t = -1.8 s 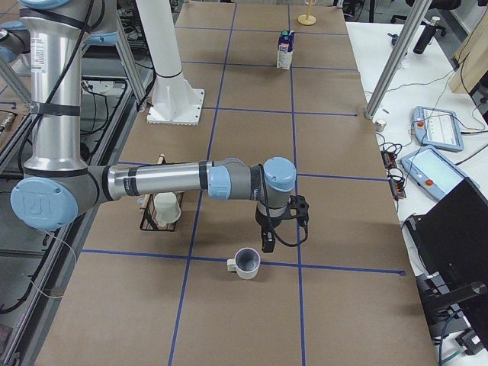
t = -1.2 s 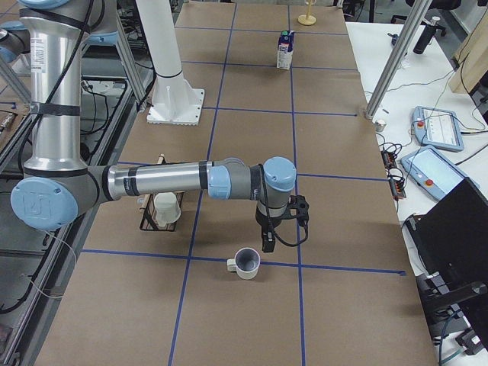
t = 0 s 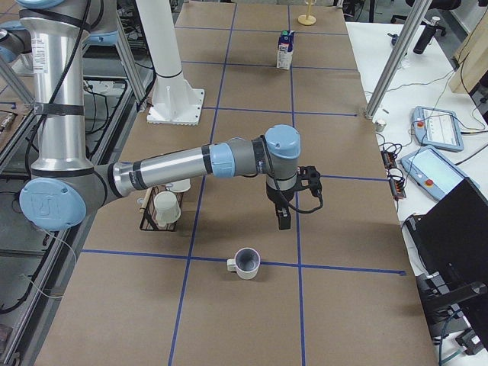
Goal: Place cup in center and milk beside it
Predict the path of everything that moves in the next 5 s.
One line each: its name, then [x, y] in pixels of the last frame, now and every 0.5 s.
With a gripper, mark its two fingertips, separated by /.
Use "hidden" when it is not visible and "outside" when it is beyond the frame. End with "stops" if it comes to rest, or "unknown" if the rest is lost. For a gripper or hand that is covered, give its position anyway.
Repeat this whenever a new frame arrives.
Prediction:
white mug with dark interior: [246, 264] [246, 264] [246, 264] [247, 262] [255, 253] [272, 230] [296, 179] [278, 138] [265, 109] [263, 106] [260, 103]
robot's right gripper: [277, 204]/[283, 228] [272, 213]/[278, 236] [249, 230]/[254, 252] [243, 245]/[246, 260] [244, 254]/[244, 255] [269, 220]/[269, 221] [300, 163]/[301, 164] [288, 119]/[288, 119] [264, 97]/[264, 98] stops

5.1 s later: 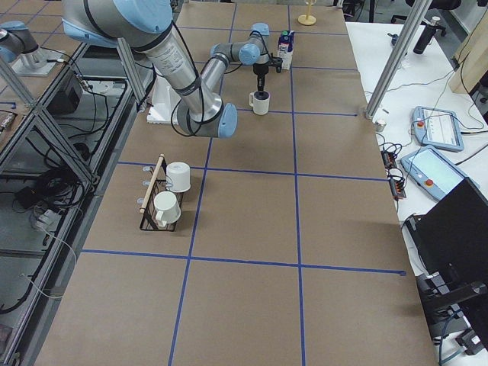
blue and white milk carton: [285, 50] [285, 50] [285, 50] [285, 50] [285, 50] [285, 50] [285, 51] [284, 52] [283, 53] [277, 61] [269, 71]
robot's left gripper: outside outside outside outside [297, 8]/[290, 12] [292, 29]/[287, 36] [290, 35]/[285, 43] [287, 43]/[283, 50] [285, 44]/[283, 48] [285, 46]/[283, 49] [272, 59]/[271, 63]
robot's right gripper: [261, 95]/[261, 96] [272, 75]/[271, 85] [302, 77]/[303, 90] [319, 130]/[327, 144] [306, 188]/[317, 208] [274, 238]/[285, 263] [271, 241]/[281, 267] stops

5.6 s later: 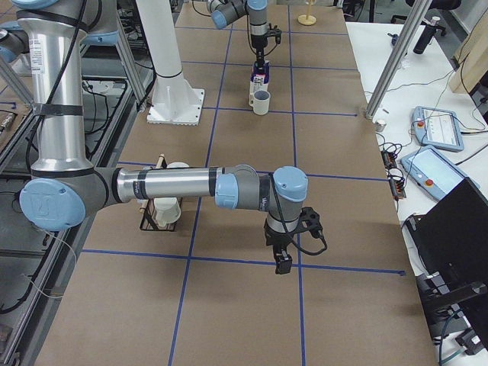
robot's left gripper: [261, 71]/[261, 75] [265, 71]/[265, 77] [272, 54]/[270, 63] [290, 25]/[284, 34] outside/[285, 8] outside outside/[269, 2] outside/[267, 1] stops
robot's right gripper: [270, 246]/[279, 272] [270, 247]/[279, 272] [269, 248]/[278, 274] [267, 250]/[276, 276] [260, 254]/[268, 281] [259, 253]/[265, 280] [258, 252]/[264, 280] [258, 251]/[264, 279] [259, 250]/[265, 277] stops

